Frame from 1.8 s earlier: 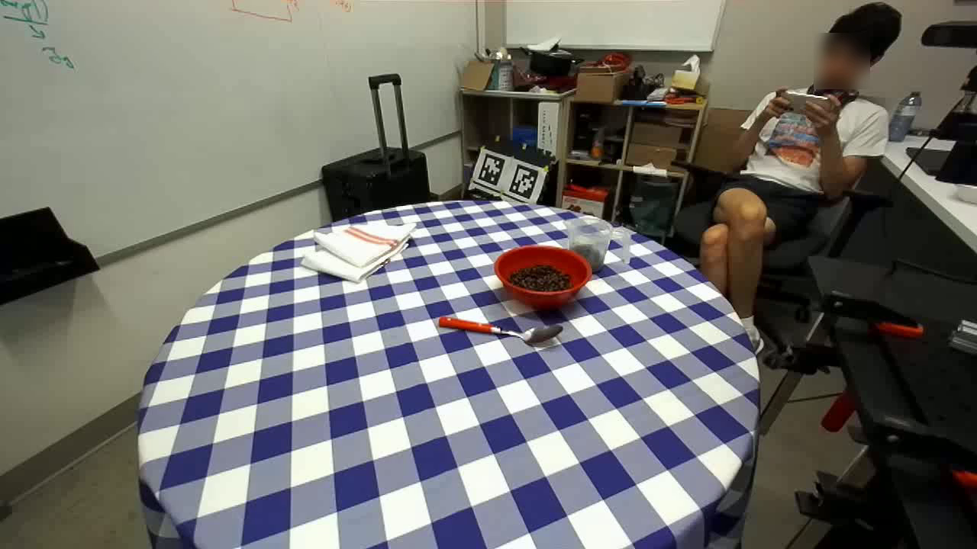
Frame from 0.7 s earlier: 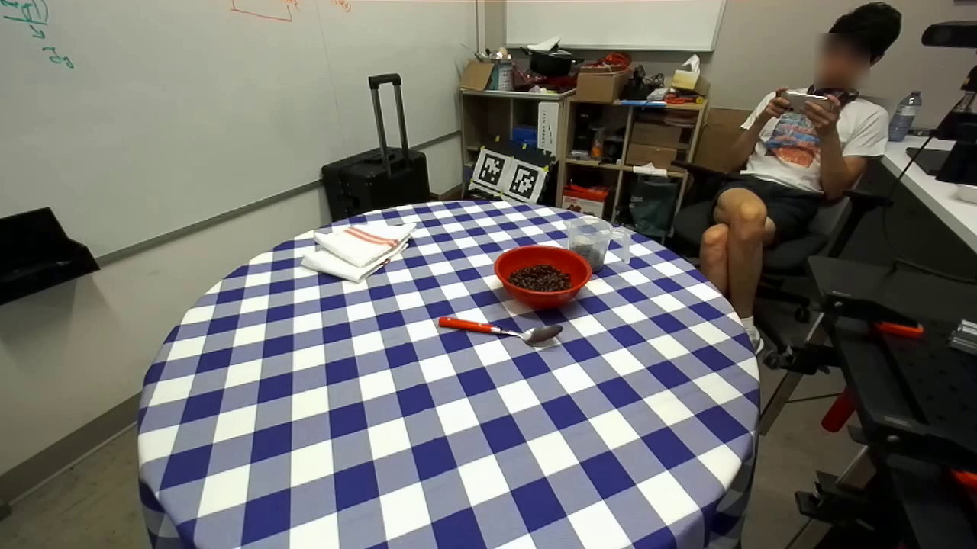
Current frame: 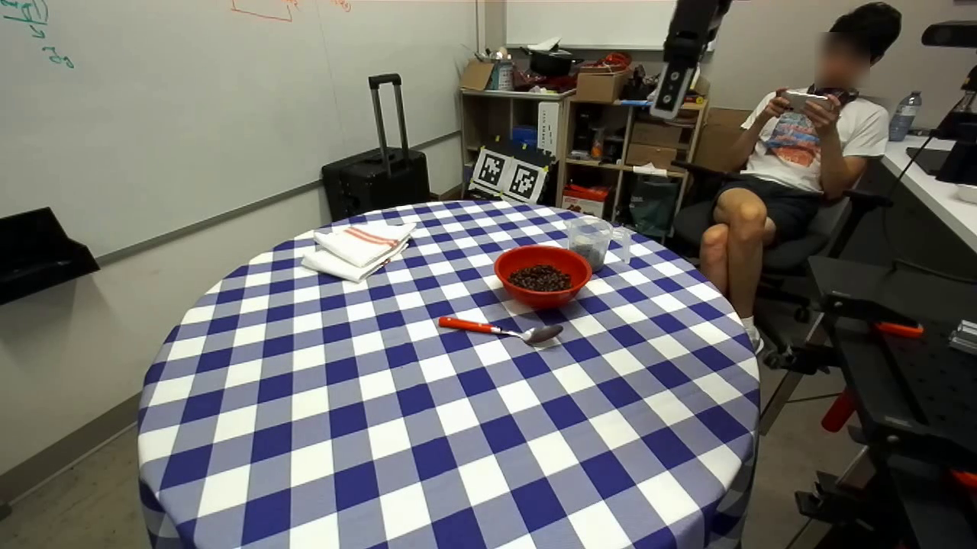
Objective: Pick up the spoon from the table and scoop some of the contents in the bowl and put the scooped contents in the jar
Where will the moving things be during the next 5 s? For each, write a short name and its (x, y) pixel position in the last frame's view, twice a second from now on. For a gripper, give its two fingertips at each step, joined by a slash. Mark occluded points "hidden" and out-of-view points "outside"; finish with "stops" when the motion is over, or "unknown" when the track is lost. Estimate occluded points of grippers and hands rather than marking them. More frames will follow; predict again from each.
gripper: (670, 103)/(659, 116) (579, 126)/(553, 144) (523, 169)/(490, 196) (486, 210)/(454, 244) (484, 246)/(454, 281) (484, 270)/(457, 303) (473, 287)/(446, 318) (466, 305)/(441, 337) (454, 322)/(438, 343) (452, 318)/(447, 325) (462, 304)/(457, 310)

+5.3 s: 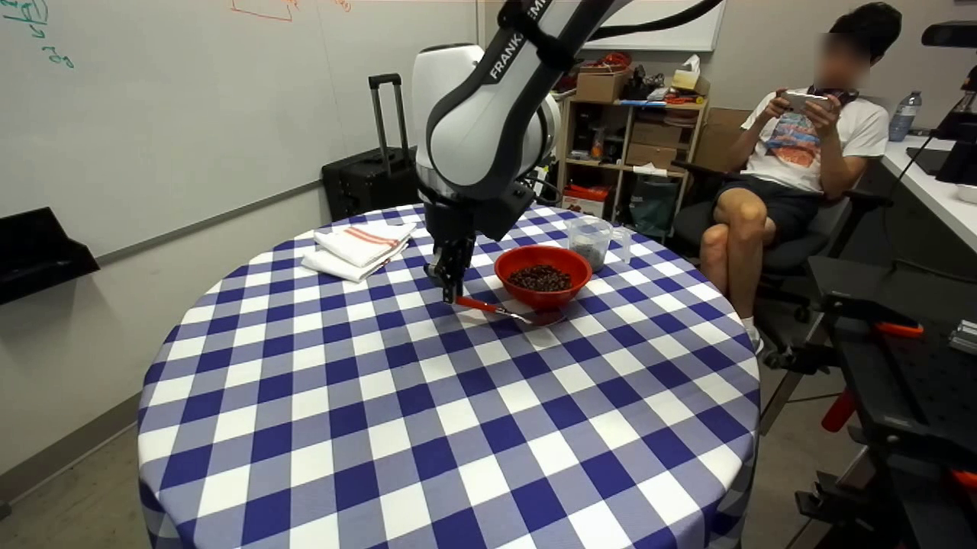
metal spoon with red handle: (507, 313) (487, 294) (463, 244) (473, 210) (508, 218) (528, 237) (529, 234) (532, 232) (532, 244) stops
gripper: (457, 297)/(452, 303) (433, 277)/(427, 282) (415, 218)/(408, 220) (436, 172)/(429, 173) (476, 176)/(469, 178) (496, 193)/(489, 196) (497, 191)/(490, 193) (509, 177)/(501, 179) (510, 189)/(502, 191) (509, 198)/(501, 200) (507, 197)/(499, 200)

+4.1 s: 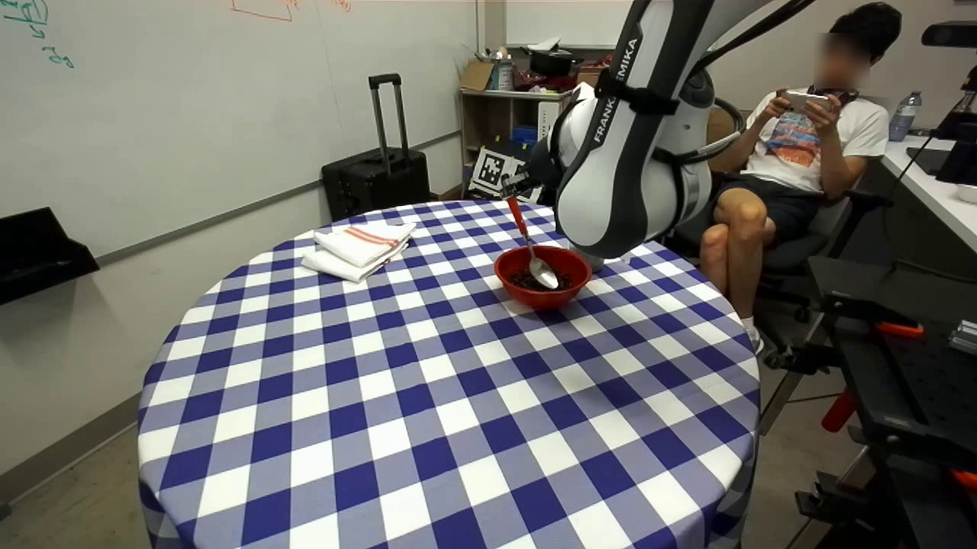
metal spoon with red handle: (531, 249) (530, 244) (528, 240) (527, 237) (526, 249) (525, 260) (533, 273) (537, 270) stops
spoonful of dark beans: (542, 281) (542, 281) (542, 281) (542, 281) (542, 281) (542, 282) (557, 287) (560, 282) stops
gripper: (509, 192)/(501, 195) (508, 199)/(500, 202) (507, 195)/(499, 198) (506, 177)/(498, 181) (501, 189)/(493, 194) (494, 217)/(487, 222) (494, 241)/(488, 247) (495, 243)/(489, 249) (495, 244)/(490, 249) (492, 241)/(486, 246) (492, 232)/(486, 238)

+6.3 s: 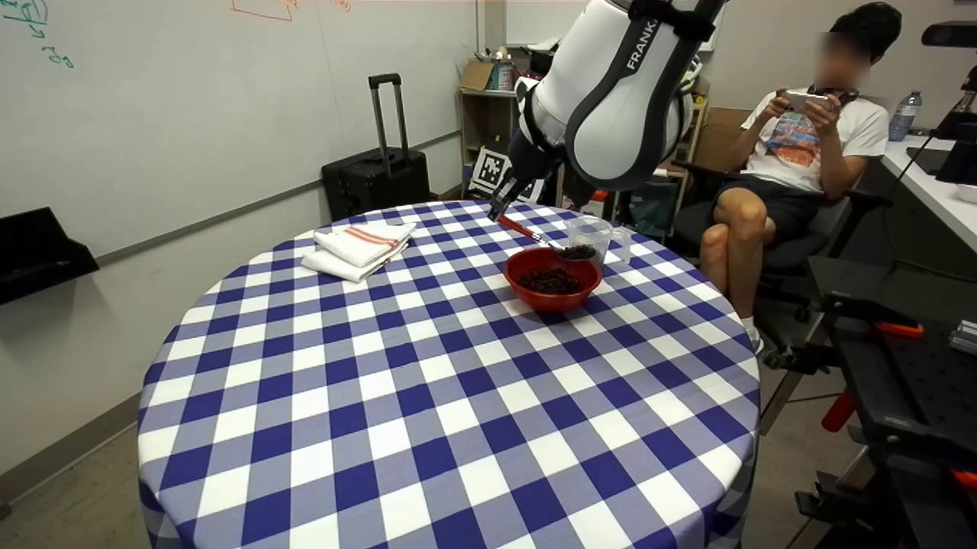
metal spoon with red handle: (547, 241) (541, 221) (544, 201) (555, 193) (562, 189) (564, 186) stops
spoonful of dark beans: (577, 252) (570, 232) (571, 214) (581, 206) (588, 202) stops
gripper: (495, 214)/(490, 219) (491, 195)/(486, 200) (497, 175)/(492, 180) (514, 167)/(509, 171) (523, 162)/(517, 166) (524, 152)/(518, 155) (527, 150)/(520, 153) (532, 143)/(525, 145) (536, 131)/(529, 134) stops

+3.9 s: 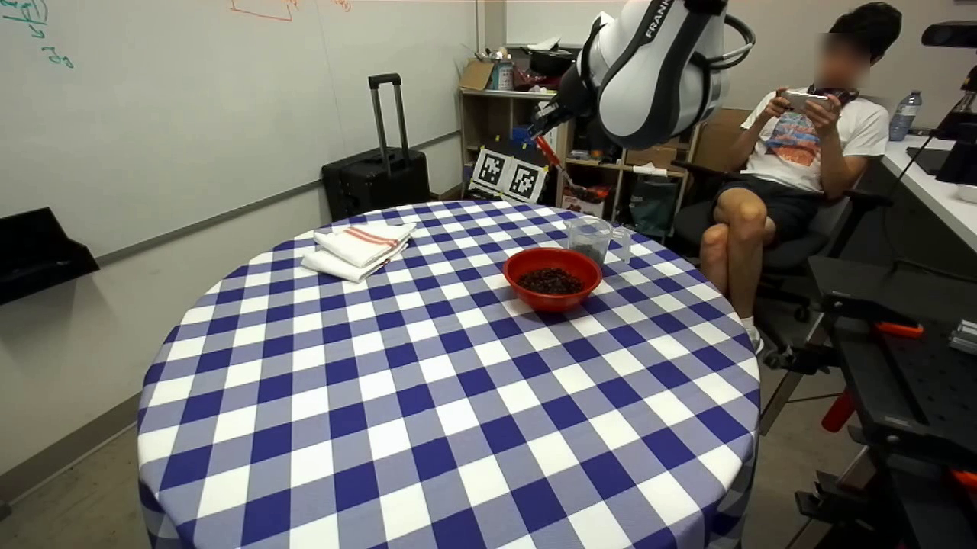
spoonful of dark beans: (589, 195) (589, 199) (588, 202) (588, 206) (587, 212) (584, 214) (582, 213) (582, 212) (583, 216) (585, 241) (586, 252)
gripper: (536, 133)/(529, 135) (540, 128)/(533, 130) (542, 132)/(534, 134) (542, 140)/(535, 142) (544, 147)/(537, 149) (543, 148)/(535, 150) (544, 142)/(536, 144) (546, 139)/(539, 140) (549, 133)/(541, 134) (550, 126)/(542, 127) (555, 117)/(547, 117)

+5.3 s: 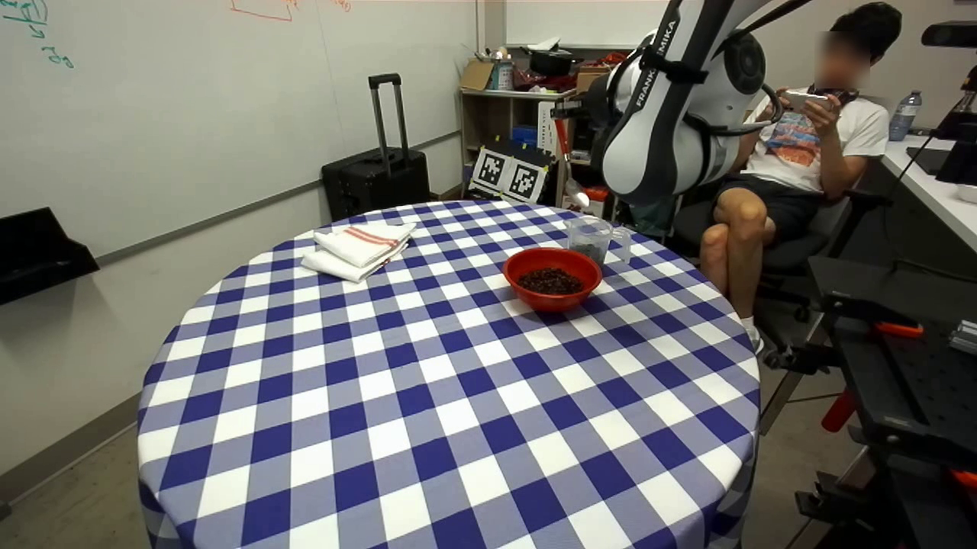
metal spoon with red handle: (571, 168) (566, 178) (562, 187) (554, 205) (552, 231) (554, 261) (553, 289) (545, 316) (537, 343) (532, 357) (531, 357)
gripper: (558, 113)/(550, 113) (549, 131)/(541, 132) (535, 140)/(528, 141) (514, 168)/(507, 171) (504, 194)/(497, 198) (487, 227)/(480, 233) (491, 267)/(485, 274) (486, 300)/(479, 307) (481, 323)/(474, 331) (475, 328)/(468, 335) (484, 315)/(460, 340)

